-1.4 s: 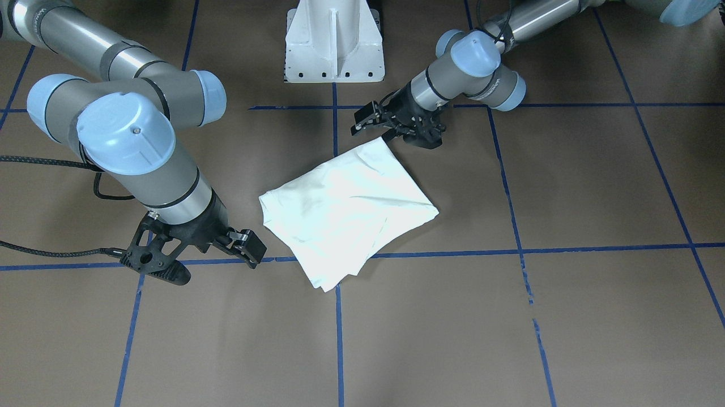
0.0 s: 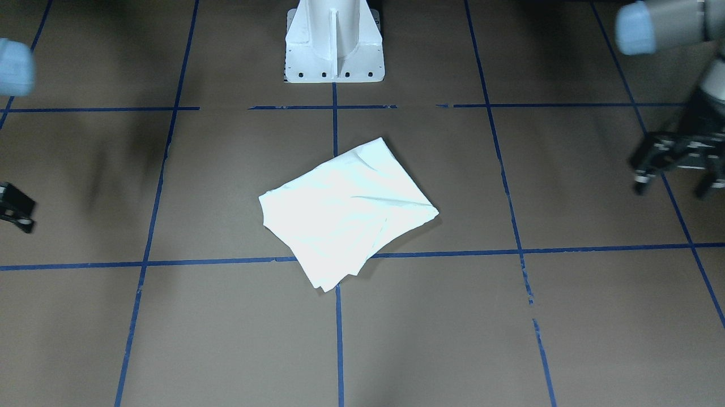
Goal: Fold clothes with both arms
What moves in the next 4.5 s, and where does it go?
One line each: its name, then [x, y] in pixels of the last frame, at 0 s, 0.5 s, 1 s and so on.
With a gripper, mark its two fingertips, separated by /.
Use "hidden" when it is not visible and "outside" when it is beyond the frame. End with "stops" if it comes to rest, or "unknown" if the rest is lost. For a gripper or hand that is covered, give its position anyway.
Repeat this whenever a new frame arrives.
robot's left gripper: [704, 199]/[646, 194] outside outside outside outside outside outside stops
robot's right gripper: [29, 228]/outside outside outside outside outside outside stops

